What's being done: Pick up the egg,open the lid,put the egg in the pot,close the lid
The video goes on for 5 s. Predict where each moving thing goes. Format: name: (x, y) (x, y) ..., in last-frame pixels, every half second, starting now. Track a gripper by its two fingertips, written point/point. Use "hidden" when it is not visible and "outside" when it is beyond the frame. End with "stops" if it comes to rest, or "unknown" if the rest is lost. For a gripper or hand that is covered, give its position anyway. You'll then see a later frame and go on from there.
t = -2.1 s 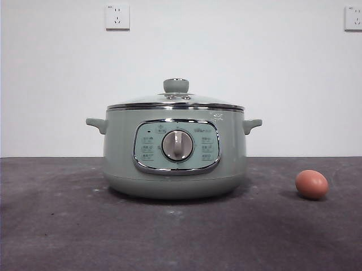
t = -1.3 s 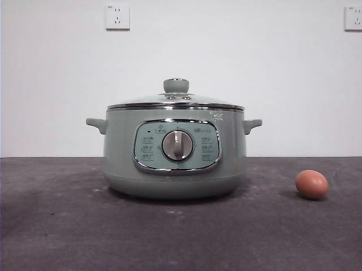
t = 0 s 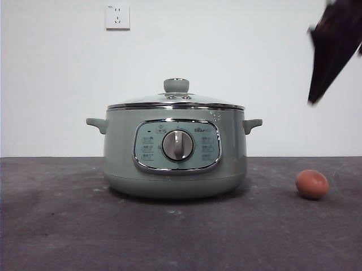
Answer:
brown egg: (312, 185) (312, 185) (312, 185) (314, 178) (336, 72) (358, 27) (361, 23) (361, 23) (361, 23) (320, 28) (223, 48)
glass pot lid with knob: (176, 97) (176, 97) (176, 97) (176, 97) (176, 97) (176, 97) (176, 97) (176, 97) (174, 94) (128, 18) hidden
left gripper: outside outside outside outside (46, 7)/(71, 0) (138, 47)/(172, 31) (160, 83)/(196, 70) (163, 93)/(192, 88) (162, 88)/(187, 84) outside outside
right gripper: (311, 104)/(361, 110) (289, 166)/(341, 172) (292, 184)/(331, 187) (297, 183)/(329, 183) (316, 75)/(351, 78) (342, 26)/(361, 32) (347, 21)/(361, 28) (347, 21)/(361, 28) (347, 21)/(361, 28) (302, 28)/(332, 37) (200, 65)/(225, 73)

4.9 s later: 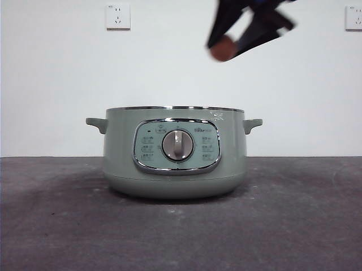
glass pot lid with knob: hidden hidden hidden hidden (125, 27) (161, 70) (172, 85) (174, 95) stops
left gripper: outside outside outside outside outside (149, 56)/(175, 54) (160, 74)/(186, 71) (163, 88)/(187, 87) (163, 89)/(187, 87) (163, 89)/(188, 88) (164, 91)/(190, 89)
right gripper: (208, 47)/(234, 56) (168, 135)/(194, 139) (168, 147)/(196, 150) (186, 47)/(225, 49) outside outside outside outside outside outside outside

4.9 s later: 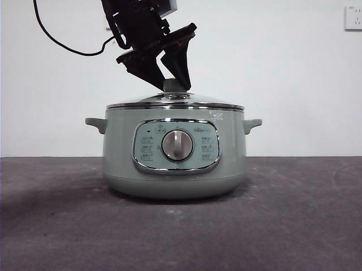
left gripper: (165, 91)/(189, 89) (162, 92)/(192, 89) (153, 70)/(191, 60) outside outside outside outside outside outside outside outside

